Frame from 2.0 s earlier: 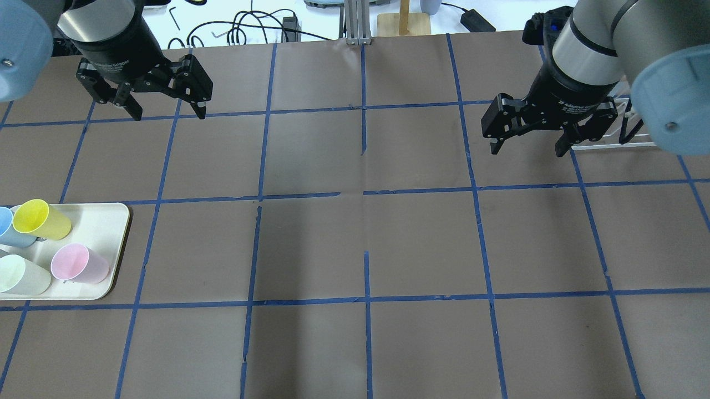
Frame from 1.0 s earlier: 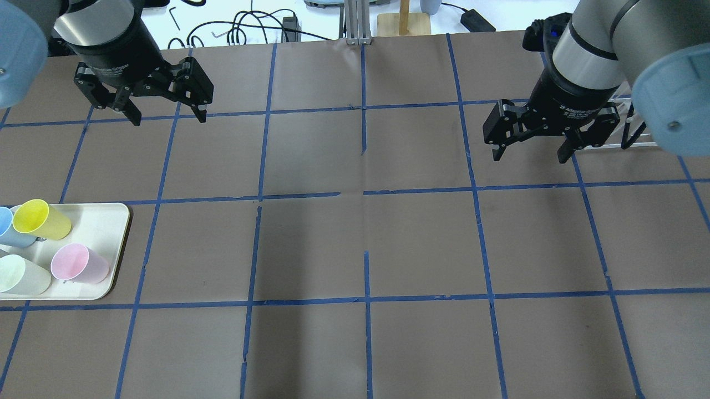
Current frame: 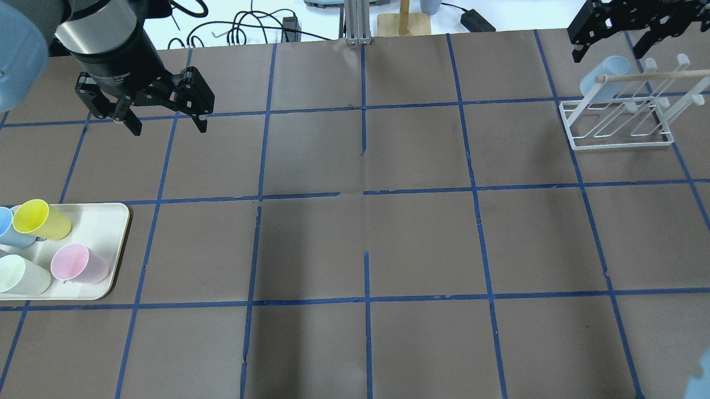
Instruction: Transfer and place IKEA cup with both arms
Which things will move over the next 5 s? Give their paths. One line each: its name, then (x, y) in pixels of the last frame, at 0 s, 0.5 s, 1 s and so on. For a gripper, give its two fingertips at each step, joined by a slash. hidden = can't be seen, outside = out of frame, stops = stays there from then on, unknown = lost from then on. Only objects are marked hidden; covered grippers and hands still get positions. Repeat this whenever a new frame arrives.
light blue plastic cup: (605, 79) (605, 79) (605, 79) (605, 79) (605, 79) (605, 78) (606, 74) (606, 70) (612, 59) (602, 37) (551, 21)
robot's left gripper: (142, 131)/(202, 128) (144, 129)/(203, 126) (145, 128)/(204, 125) (145, 129)/(204, 125) (145, 129)/(204, 126) (144, 129)/(203, 126) (144, 129)/(203, 126) (144, 129)/(203, 126) (144, 129)/(203, 125) (145, 128)/(204, 124) (160, 127)/(215, 116)
robot's right gripper: (579, 59)/(636, 55) (611, 53)/(661, 47) (607, 52)/(652, 45) (596, 59)/(638, 52) (590, 66)/(631, 60) (590, 70)/(628, 64) (591, 75)/(624, 70) (593, 73)/(622, 68) (603, 56)/(634, 51) (619, 24)/(652, 19) (546, 7)/(575, 16)

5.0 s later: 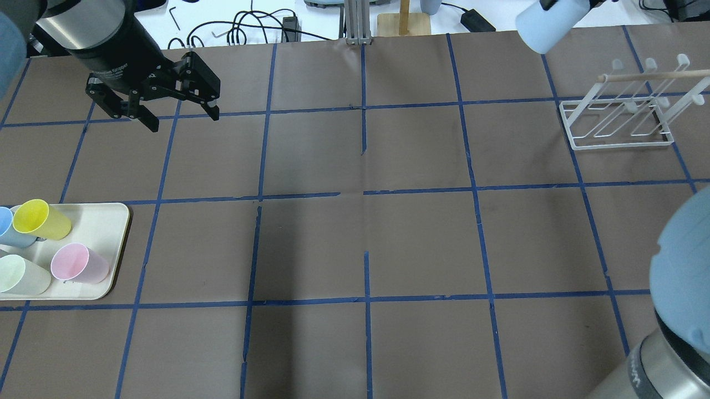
light blue plastic cup: (551, 21) (512, 50) (505, 105) (468, 114) (409, 119) (382, 111) (367, 95) (362, 93) (356, 96) (351, 99) (347, 102)
robot's left gripper: (160, 127)/(215, 116) (193, 124)/(237, 97) (237, 86)/(260, 35) (248, 89)/(266, 38) (264, 82)/(275, 28) (284, 74)/(283, 15) (296, 91)/(292, 32) (320, 97)/(318, 34) (325, 87)/(325, 25) (329, 90)/(330, 35) (336, 99)/(339, 47)
robot's right gripper: (546, 7)/(575, 16) (499, 38)/(535, 44) (491, 96)/(530, 98) (455, 117)/(490, 126) (394, 100)/(423, 125) (375, 86)/(389, 127) (373, 71)/(374, 118) (371, 73)/(372, 121) (366, 77)/(367, 124) (362, 79)/(364, 127) (358, 82)/(360, 129)

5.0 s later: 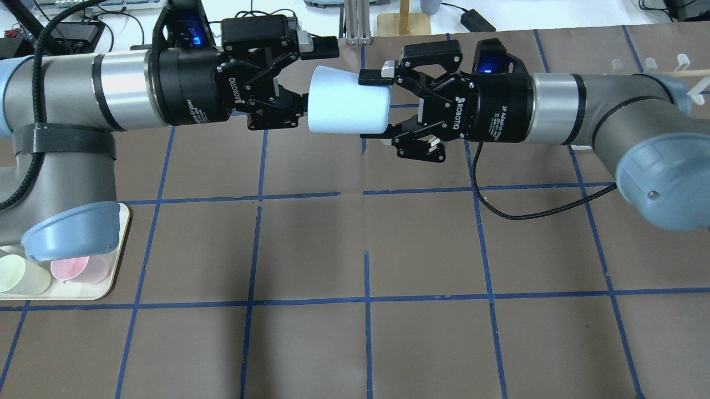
light blue plastic cup: (347, 102) (347, 103) (347, 103) (348, 104) (349, 106) (346, 106) (342, 106) (324, 108) (288, 114) (225, 127) (58, 173)
robot's left gripper: (336, 99)/(339, 47) (352, 94)/(356, 65) (354, 91)/(357, 69) (354, 90)/(357, 70) (355, 84)/(356, 79) (356, 93)/(357, 89) (354, 92)/(355, 89) (329, 82)/(329, 80) (278, 98)/(279, 96) (170, 140)/(172, 139) (73, 169)/(75, 169)
robot's right gripper: (358, 82)/(360, 129) (357, 83)/(359, 130) (357, 83)/(359, 130) (357, 83)/(360, 130) (357, 81)/(359, 129) (364, 70)/(366, 137) (375, 75)/(380, 139) (417, 84)/(425, 141) (445, 131)/(474, 171) (494, 145)/(542, 168) (496, 159)/(556, 166)

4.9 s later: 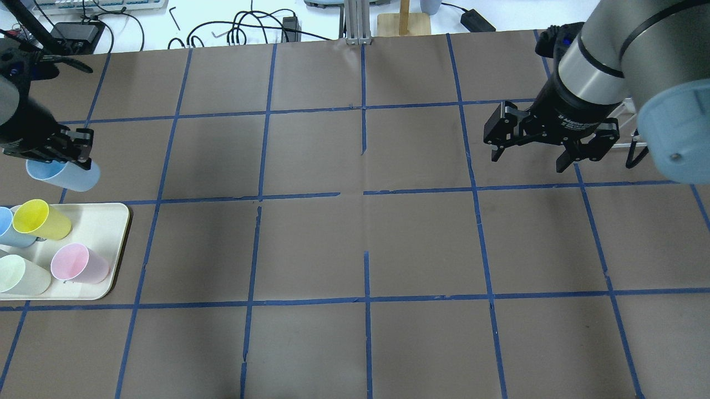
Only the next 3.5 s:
light blue plastic cup: (63, 171) (50, 180) (65, 199) (84, 209) (92, 214) (99, 212) stops
robot's left gripper: (88, 163)/(89, 163) (72, 175)/(74, 175) (83, 194)/(85, 194) (102, 204)/(103, 204) (103, 209)/(108, 209) (72, 194)/(107, 192) (69, 166)/(112, 164) (148, 119)/(199, 112)
robot's right gripper: (498, 157)/(556, 167) (499, 157)/(562, 162) (515, 155)/(579, 159) stops

